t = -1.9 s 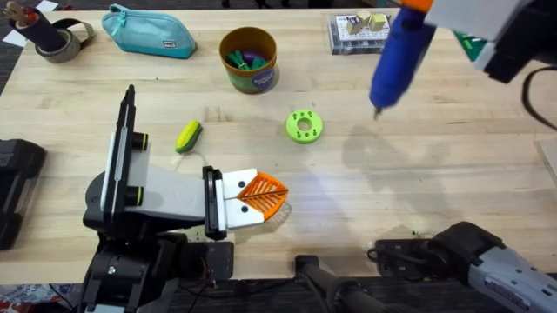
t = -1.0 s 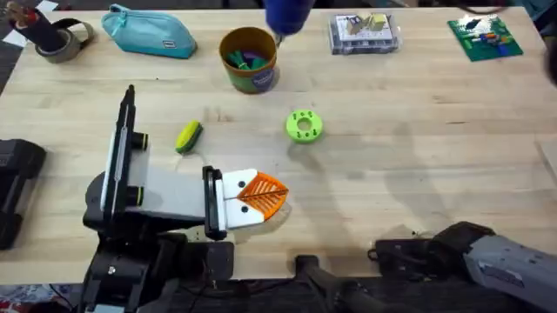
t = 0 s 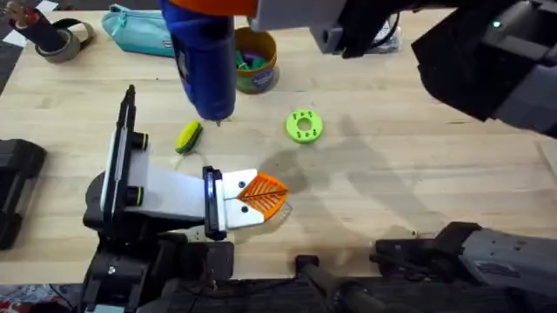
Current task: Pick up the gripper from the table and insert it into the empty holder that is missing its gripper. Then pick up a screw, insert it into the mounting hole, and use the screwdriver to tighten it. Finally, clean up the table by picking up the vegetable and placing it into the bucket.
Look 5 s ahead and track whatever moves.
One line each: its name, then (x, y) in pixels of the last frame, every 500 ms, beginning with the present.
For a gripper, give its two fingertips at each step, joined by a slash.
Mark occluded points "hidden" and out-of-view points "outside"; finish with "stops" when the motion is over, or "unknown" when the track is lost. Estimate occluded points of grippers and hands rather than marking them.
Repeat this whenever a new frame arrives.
blue electric screwdriver: (202, 19) (204, 34) (206, 50) (211, 64) (215, 76) (210, 88) (213, 95) (217, 102) (218, 105) stops
right gripper: (165, 0)/(187, 0) (173, 16)/(193, 3) (180, 33)/(199, 6) (191, 59)/(207, 19) (198, 85)/(209, 45) (194, 104)/(201, 63) (198, 114)/(205, 72) (203, 123)/(208, 82) (205, 128)/(210, 87) stops

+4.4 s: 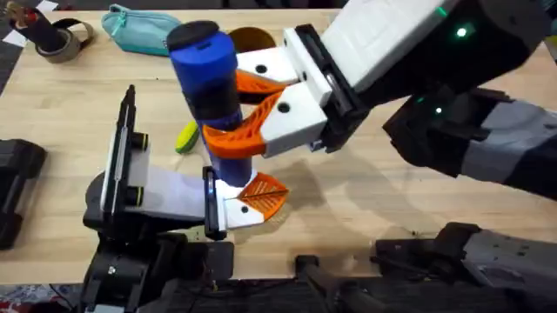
blue electric screwdriver: (217, 104) (218, 107) (220, 110) (221, 112) (223, 114) (224, 116) (224, 117) (218, 99) (203, 69) (189, 15) (187, 4)
right gripper: (203, 126)/(209, 86) (205, 128)/(210, 88) (206, 130)/(212, 91) (208, 132)/(213, 93) (209, 134)/(214, 94) (210, 135)/(215, 96) (210, 135)/(215, 97) (201, 119)/(210, 76) (177, 79)/(194, 35) outside outside

